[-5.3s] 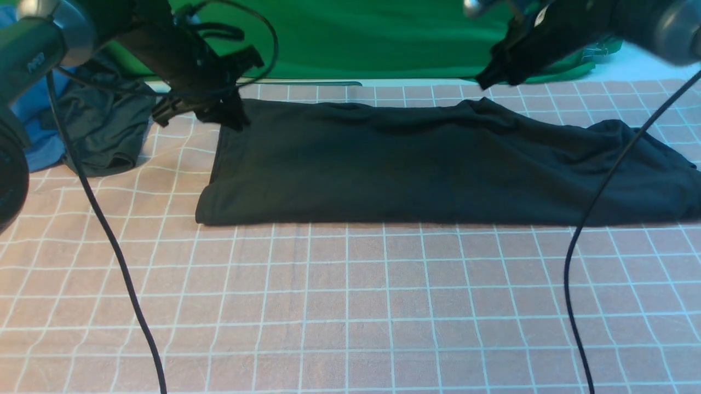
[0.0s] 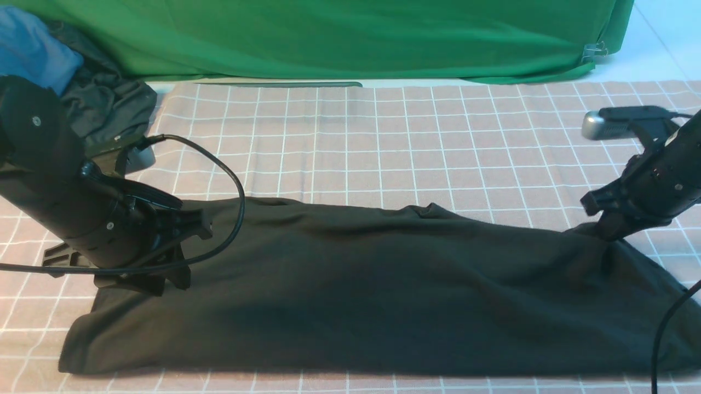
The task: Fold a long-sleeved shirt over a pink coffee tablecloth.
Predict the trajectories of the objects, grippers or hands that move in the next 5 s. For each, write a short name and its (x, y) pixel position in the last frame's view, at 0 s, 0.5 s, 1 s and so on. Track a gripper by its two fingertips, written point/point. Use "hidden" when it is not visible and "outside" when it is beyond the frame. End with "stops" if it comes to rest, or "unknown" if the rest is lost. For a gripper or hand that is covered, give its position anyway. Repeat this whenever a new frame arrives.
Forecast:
dark long-sleeved shirt: (372, 293) (373, 292) (375, 291) (376, 290) (377, 288) (378, 287) (379, 286) (380, 285) stops
robot's right gripper: (601, 227)/(604, 227) (611, 214)/(615, 214) (603, 190)/(631, 192) (558, 237)/(561, 236) (545, 211)/(548, 211) (612, 210)/(624, 207) (597, 232)/(609, 228) (647, 217)/(652, 217) (645, 191)/(666, 190) (506, 168)/(509, 167) (416, 209)/(418, 208)

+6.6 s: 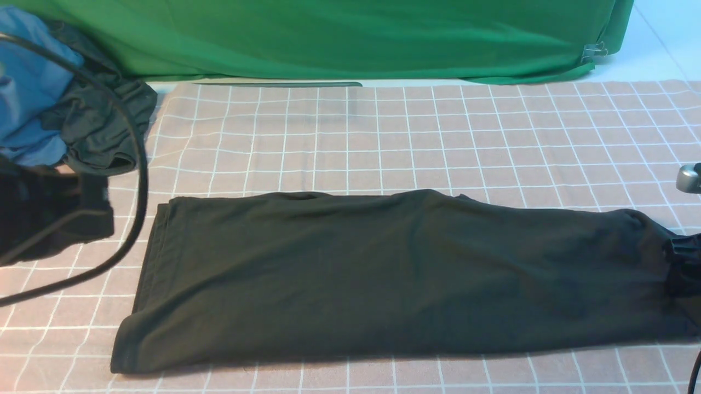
dark long-sleeved shirt: (386, 279) (386, 278) (365, 271) (334, 269) (308, 276) (287, 282) stops
robot's left gripper: (89, 216)/(91, 216) (79, 225)/(81, 225) (82, 211)/(83, 211) (95, 203)/(97, 203) (96, 203)/(97, 202) (96, 203)/(97, 203) (108, 216)/(110, 216) (155, 231)/(157, 231) (156, 251)/(196, 241) (180, 254)/(184, 253) (176, 194)/(180, 194)
robot's right gripper: (671, 283)/outside (696, 278)/outside (641, 141)/(648, 141) (387, 92)/(394, 92) (212, 175)/(219, 175) (144, 223)/(175, 221) (278, 181)/(283, 178) (455, 180)/(458, 178) (481, 259)/(484, 257) (468, 248)/(471, 246) (462, 249)/(464, 247)

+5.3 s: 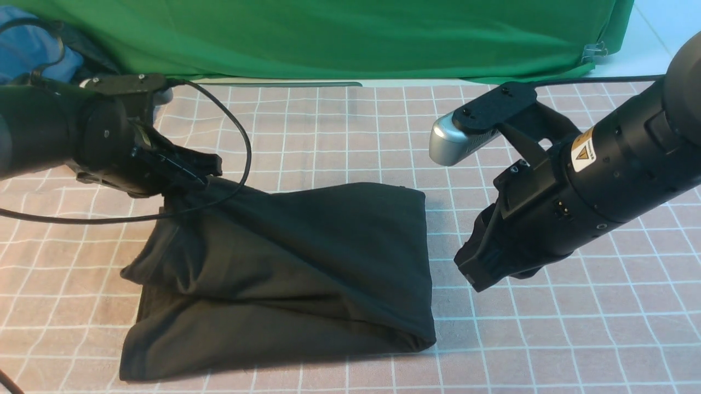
robot's left gripper: (176, 181)/(183, 181) (127, 223)/(158, 223) (146, 283)/(175, 280) (168, 306)/(169, 305) (123, 277)/(125, 278) (108, 282)/(110, 282) (72, 286)/(93, 286) (205, 255)/(219, 252) (176, 353)/(179, 352) (187, 289)/(190, 289) (172, 350)/(175, 349)
robot's right gripper: (455, 251)/(458, 249) (452, 252)/(454, 250) (449, 250)/(452, 248) (448, 250)/(451, 249) (448, 251)/(451, 248) (448, 250)/(450, 248) (447, 251)/(450, 248) (431, 231)/(435, 229) (431, 240)/(434, 237) (423, 246)/(427, 245) (419, 325)/(422, 324)

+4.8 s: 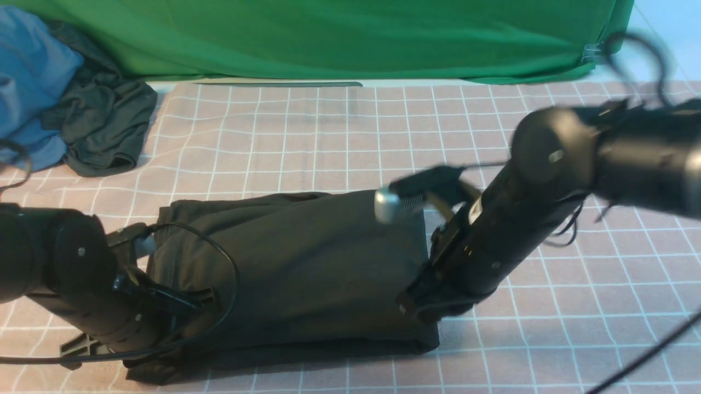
dark long-sleeved shirt: (287, 282) (287, 282) (287, 282) (287, 282) (287, 282) (287, 282) (287, 282) (287, 282) (297, 278) (344, 259) (355, 255)
robot's left gripper: (177, 354)/(180, 353) (152, 303)/(155, 302) (55, 255)/(58, 254) (55, 317)/(58, 316) (61, 312)/(64, 310) (61, 298)/(64, 297) (61, 297)/(64, 296) (61, 297)/(64, 296) (60, 299)/(63, 298) (59, 298)/(62, 297) (66, 288)/(68, 287)
robot's right gripper: (414, 303)/(417, 301) (426, 272)/(429, 270) (420, 176)/(454, 169) (402, 229)/(439, 224) (418, 224)/(420, 223) (489, 197)/(491, 196) (383, 219)/(419, 212) (389, 233)/(428, 225) (391, 231)/(400, 228) (449, 206)/(458, 204) (479, 208)/(499, 200)

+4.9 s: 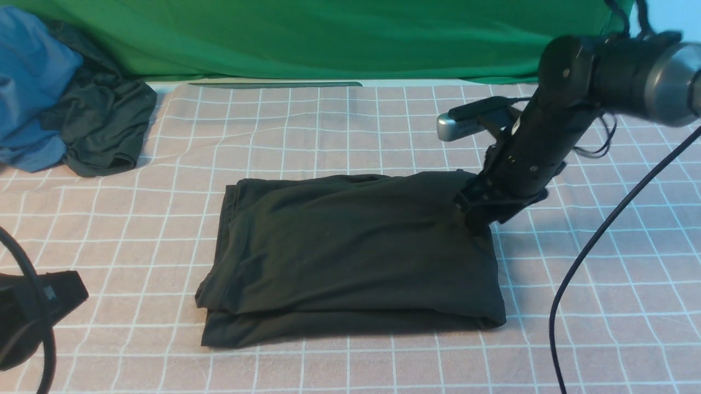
robot's left gripper: (58, 286)/(61, 285) (141, 310)/(144, 309) (134, 289)/(137, 288) (43, 268)/(46, 268) (11, 276)/(14, 276) outside/(1, 232) (21, 309)/(24, 309) (30, 335)/(33, 334) stops
robot's right gripper: (462, 219)/(489, 209) outside outside outside outside outside outside outside outside outside outside

